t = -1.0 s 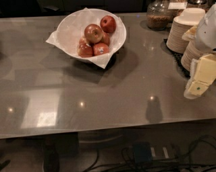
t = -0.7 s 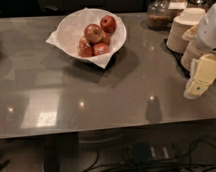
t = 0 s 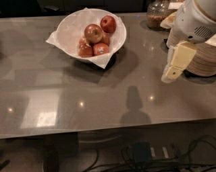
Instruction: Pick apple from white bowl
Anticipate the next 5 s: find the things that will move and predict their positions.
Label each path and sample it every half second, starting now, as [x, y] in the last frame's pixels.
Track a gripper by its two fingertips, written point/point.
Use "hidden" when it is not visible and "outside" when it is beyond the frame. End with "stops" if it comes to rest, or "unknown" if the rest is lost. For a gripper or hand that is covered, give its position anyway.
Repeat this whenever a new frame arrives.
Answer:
robot gripper: [165, 80]/[162, 25] [145, 66]/[141, 15] [126, 52]/[122, 4] [120, 48]/[116, 3] [113, 44]/[111, 1] [108, 40]/[105, 1] [102, 38]/[99, 6] [97, 36]/[95, 13] [94, 37]/[92, 17] [93, 40]/[91, 20] [92, 41]/[91, 22]

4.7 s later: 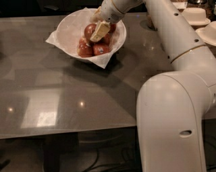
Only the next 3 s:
large red apple: [93, 33] [93, 33] [93, 33] [93, 33] [93, 30] [93, 27] [93, 23]
robot gripper: [93, 40]/[91, 21] [92, 42]/[91, 23] [92, 43]/[91, 24] [92, 42]/[91, 24] [93, 40]/[91, 22] [93, 37]/[90, 18] [94, 34]/[89, 14]

